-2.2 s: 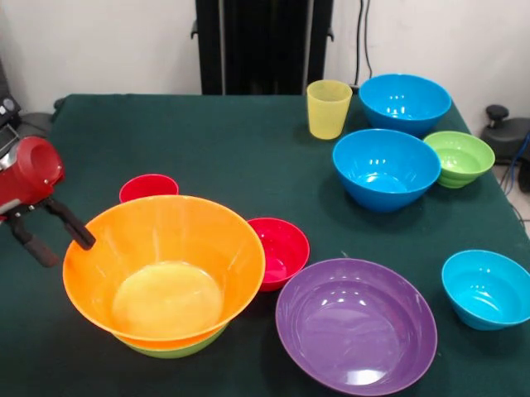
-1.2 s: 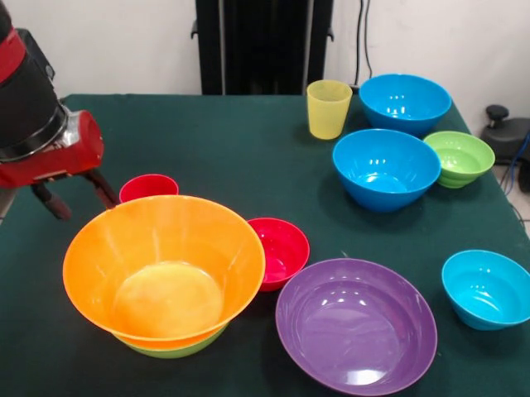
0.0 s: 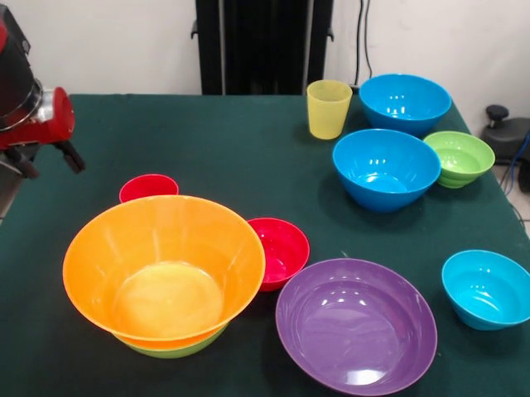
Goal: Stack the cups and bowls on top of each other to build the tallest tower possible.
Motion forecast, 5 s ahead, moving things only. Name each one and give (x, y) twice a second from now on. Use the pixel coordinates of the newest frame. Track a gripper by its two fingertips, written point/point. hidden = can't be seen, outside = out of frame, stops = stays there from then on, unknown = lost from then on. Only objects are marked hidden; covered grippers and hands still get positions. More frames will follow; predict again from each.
gripper: (80, 174)/(47, 178) (118, 164)/(85, 170) (155, 132)/(125, 141) (136, 73)/(105, 80) (102, 55)/(65, 57) (108, 76)/(69, 74) (150, 110)/(115, 109) (160, 141)/(127, 139) (168, 163)/(138, 158) (164, 165)/(136, 156) (135, 158)/(110, 145)

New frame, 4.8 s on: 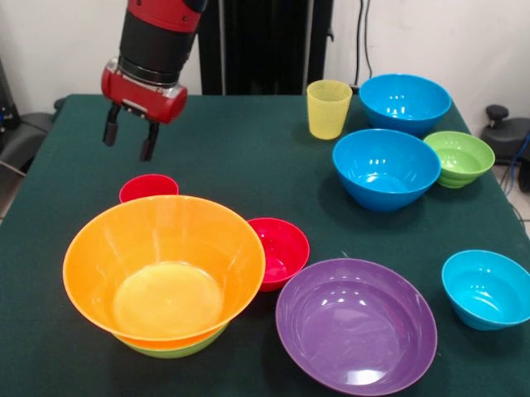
gripper: (150, 162)/(124, 151) (123, 156)/(99, 143) (107, 150)/(84, 136) (115, 155)/(92, 141) (129, 165)/(106, 150) (136, 179)/(114, 165) (150, 194)/(129, 180) (154, 206)/(133, 192) (156, 218)/(135, 204) (153, 221)/(132, 207) (147, 220)/(126, 205)

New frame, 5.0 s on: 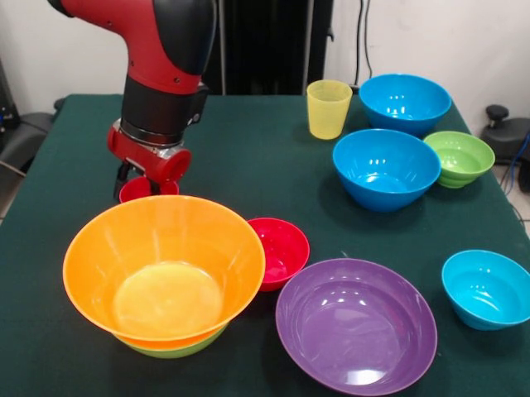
red plastic cup: (152, 205) (145, 208) (143, 208) (147, 198) (149, 172) (148, 152) (150, 141) (154, 133) (144, 136) (130, 133) (117, 146)
gripper: (146, 219)/(125, 205) (124, 207)/(124, 207) (122, 206)/(122, 206) (128, 192)/(128, 192) (130, 166)/(130, 166) (129, 146)/(129, 146) (131, 134)/(131, 134) (134, 129)/(134, 129) (121, 131)/(121, 131) (102, 125)/(102, 125) (87, 134)/(87, 134)

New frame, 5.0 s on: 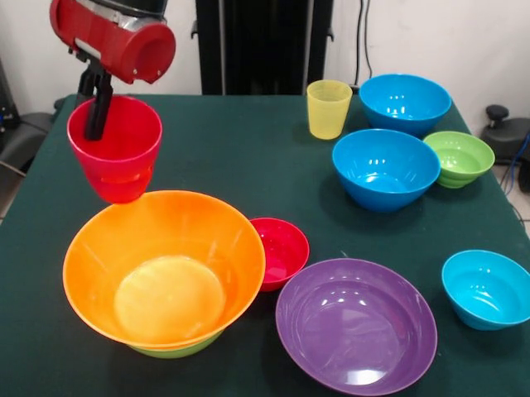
red plastic cup: (116, 147) (128, 196) (137, 223) (144, 234) (139, 249) (137, 254) (139, 254) (151, 252) (169, 251) (179, 250) (182, 256)
gripper: (88, 130)/(88, 130) (96, 171)/(96, 171) (112, 210)/(112, 210) (120, 221)/(120, 221) (116, 232)/(116, 232) (112, 241)/(112, 241) (113, 242)/(113, 242) (124, 239)/(124, 239) (145, 238)/(145, 238) (157, 237)/(157, 237) (162, 241)/(162, 241)

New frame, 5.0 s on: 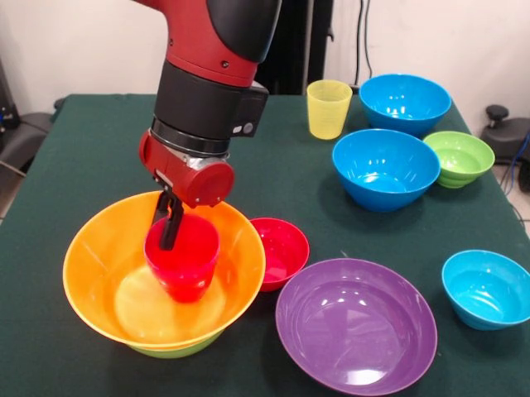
red plastic cup: (182, 256) (180, 273) stops
gripper: (161, 240)/(161, 240) (167, 257)/(149, 238) (147, 260)/(130, 241) (146, 257)/(129, 238) (144, 248)/(126, 230) (164, 242)/(145, 224) (225, 241)/(202, 223) (288, 228)/(261, 210) (308, 222)/(279, 204) (305, 232)/(284, 211) (295, 239)/(286, 217)

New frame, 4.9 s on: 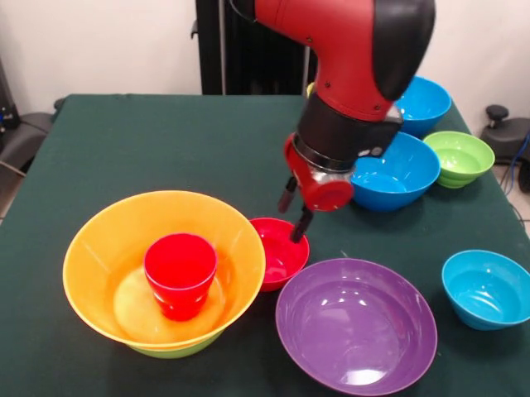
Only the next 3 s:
gripper: (294, 239)/(285, 216) (246, 201)/(243, 179) (203, 109)/(206, 93) (222, 65)/(202, 44) (237, 78)/(205, 63) (250, 100)/(216, 89) (251, 120)/(216, 112)

